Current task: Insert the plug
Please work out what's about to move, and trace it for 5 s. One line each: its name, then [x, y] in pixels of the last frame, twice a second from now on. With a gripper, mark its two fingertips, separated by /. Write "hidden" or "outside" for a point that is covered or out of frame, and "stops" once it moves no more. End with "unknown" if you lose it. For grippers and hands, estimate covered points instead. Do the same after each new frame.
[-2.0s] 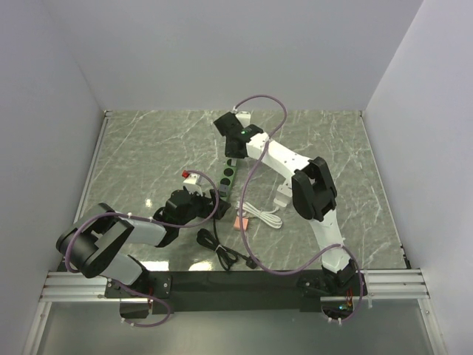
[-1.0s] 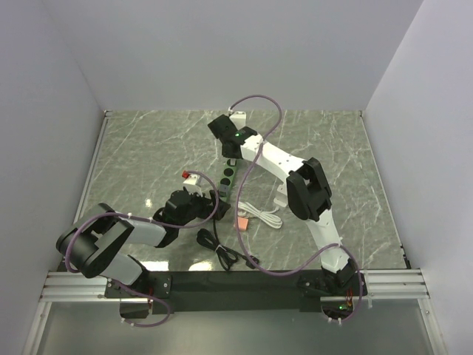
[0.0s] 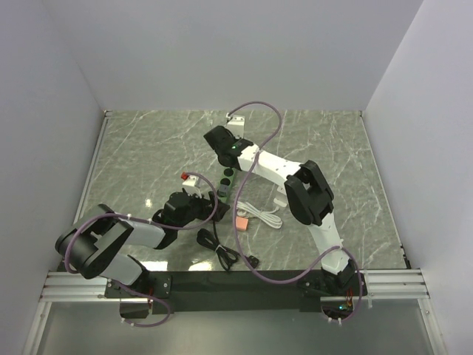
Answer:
robot's left gripper: [211, 201]/[229, 206] [211, 201]/[229, 206] [210, 202]/[228, 207] [209, 203]/[227, 207] [209, 203]/[227, 207] [207, 205]/[226, 209] [208, 204]/[226, 208] [207, 204]/[225, 208] [206, 203]/[225, 207] [212, 202]/[232, 210] [232, 214]/[254, 223]
robot's right gripper: [232, 155]/[236, 155] [233, 158]/[236, 158] [233, 159]/[237, 160] [232, 160]/[236, 160] [233, 161]/[236, 161] [233, 163]/[236, 163] [232, 163]/[236, 163] [230, 170]/[239, 170] [236, 177]/[255, 175] [252, 168]/[275, 168] [257, 175]/[280, 174]

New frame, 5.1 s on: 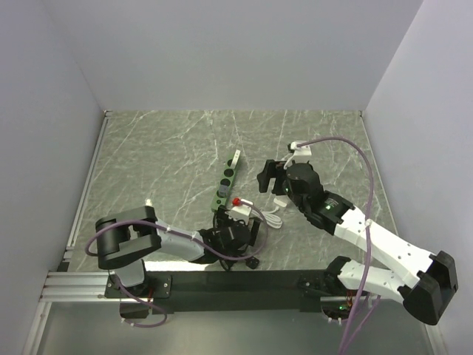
pink cube plug: hidden hidden hidden [240, 217] [231, 215] [232, 210] [237, 215] [239, 220] [236, 224] [235, 222] [233, 221]
robot's left gripper: [232, 216]/[254, 226] [230, 220]/[250, 228] [233, 223]/[246, 231] [238, 214]/[249, 228] [229, 210]/[240, 225] [219, 202]/[239, 223] [223, 214]/[234, 239] [235, 216]/[244, 237] [243, 227]/[245, 233] [236, 220]/[240, 227] [234, 217]/[239, 224]
robot's right gripper: [259, 175]/[281, 174] [262, 175]/[284, 174] [258, 180]/[279, 178] [241, 200]/[254, 191] [229, 219]/[235, 208] [230, 214]/[232, 209] [237, 219]/[237, 212] [238, 223]/[238, 215] [237, 231]/[236, 222] [235, 210]/[242, 196] [226, 214]/[238, 205]

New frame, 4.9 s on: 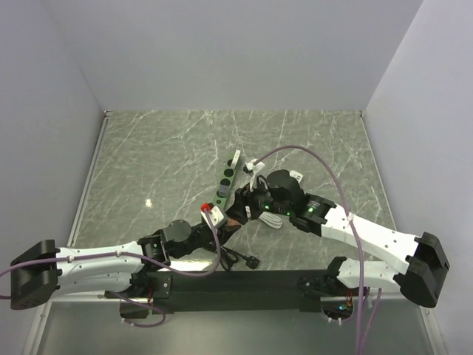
pink cube plug: [234, 221] [232, 220] [229, 220] [226, 219] [227, 215] [226, 216] [225, 214] [224, 216] [226, 216] hidden hidden
robot's left gripper: [235, 217]/[240, 224] [232, 214]/[237, 221] [230, 214]/[235, 221] [221, 211]/[231, 223] [223, 209]/[234, 224] [224, 208]/[234, 223] [228, 210]/[234, 218] [227, 211]/[233, 218] [225, 213]/[230, 220] [231, 214]/[236, 221] [229, 215]/[235, 221]
robot's right gripper: [225, 213]/[237, 203] [230, 216]/[242, 206] [225, 218]/[233, 212] [225, 219]/[232, 214] [228, 213]/[234, 209] [227, 212]/[231, 209] [227, 212]/[229, 208] [226, 212]/[229, 208] [229, 209]/[239, 200] [219, 215]/[235, 201] [223, 219]/[240, 205]

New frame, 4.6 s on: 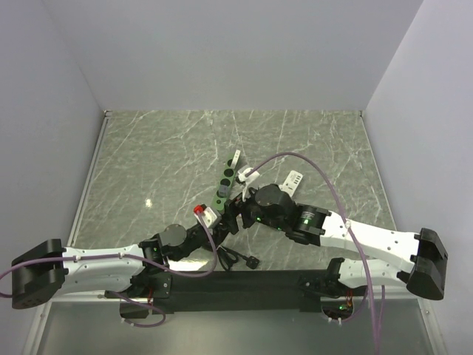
pink cube plug: hidden hidden hidden [239, 189] [245, 177] [247, 175] [243, 181] [242, 186] [242, 184] stops
green power strip: [225, 183] [225, 183] [225, 183] [225, 183] [225, 183] [225, 183] [229, 185] [234, 189] [236, 191] stops
slim white plug adapter: [236, 158] [236, 158] [236, 158] [236, 158] [236, 158] [236, 158] [242, 162] [250, 168] [253, 170] hidden hidden
robot's left gripper: [231, 215]/[236, 221] [229, 215]/[235, 221] [227, 214]/[233, 221] [218, 200]/[237, 217] [214, 195]/[235, 206] [217, 191]/[231, 198] [223, 195]/[229, 198] [229, 199]/[234, 203] [232, 200]/[237, 204] stops
robot's right gripper: [219, 218]/[236, 203] [224, 219]/[240, 205] [222, 217]/[232, 208] [234, 191]/[244, 184] [240, 177]/[249, 171] [242, 178]/[250, 171] [238, 183]/[245, 176] [236, 194]/[242, 186] [239, 187]/[246, 179] stops

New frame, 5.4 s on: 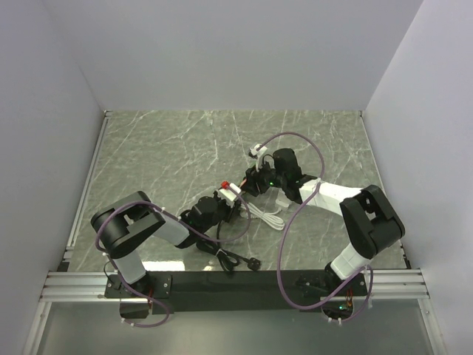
pink cube plug: [245, 183] [245, 183] [243, 186] [242, 187] [242, 187] [241, 187] [242, 190] [245, 182] [270, 165] [296, 162] [297, 163]
green power strip: [239, 192] [239, 192] [238, 192] [238, 192] [237, 191] [237, 191] [236, 190] [231, 190] [227, 189] stops
slim white plug adapter: hidden hidden hidden hidden hidden hidden [252, 170] [245, 168] [240, 167] stops
robot's left gripper: [235, 199]/[240, 203] [235, 199]/[240, 203] [234, 199]/[239, 203] [233, 198]/[238, 202] [232, 197]/[237, 201] [231, 197]/[237, 200] [230, 198]/[235, 201] [222, 198]/[228, 202] [213, 192]/[226, 199] [257, 193]/[276, 209] [277, 191]/[296, 208]
robot's right gripper: [241, 187]/[248, 180] [240, 187]/[246, 180] [239, 187]/[245, 179] [237, 187]/[244, 180] [237, 186]/[245, 180] [236, 186]/[245, 180] [242, 195]/[251, 189] [245, 192]/[254, 187] [264, 171]/[275, 167] [296, 165]/[308, 164] [296, 167]/[308, 166]

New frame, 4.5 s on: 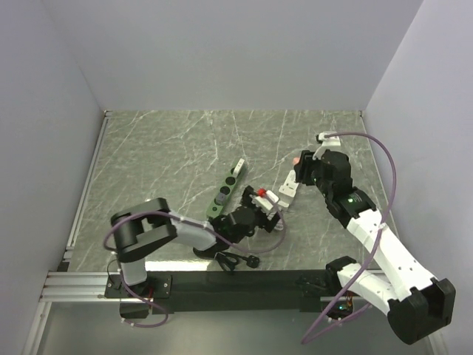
pink cube plug: [297, 162] [297, 163] [294, 167] [289, 182] [280, 199] [269, 215] stops
white power strip: [288, 189] [288, 189] [281, 189] [277, 201] [276, 213] [273, 221] stops
robot's left gripper: [260, 194]/[279, 210] [278, 191]/[297, 208] [277, 187]/[288, 196] [265, 199]/[272, 213] [260, 213]/[263, 228] [257, 217]/[259, 232] stops
robot's right gripper: [296, 165]/[308, 165] [296, 167]/[308, 166] [294, 169]/[306, 168] [287, 182]/[298, 180] [281, 202]/[292, 198] [265, 219]/[275, 214] stops

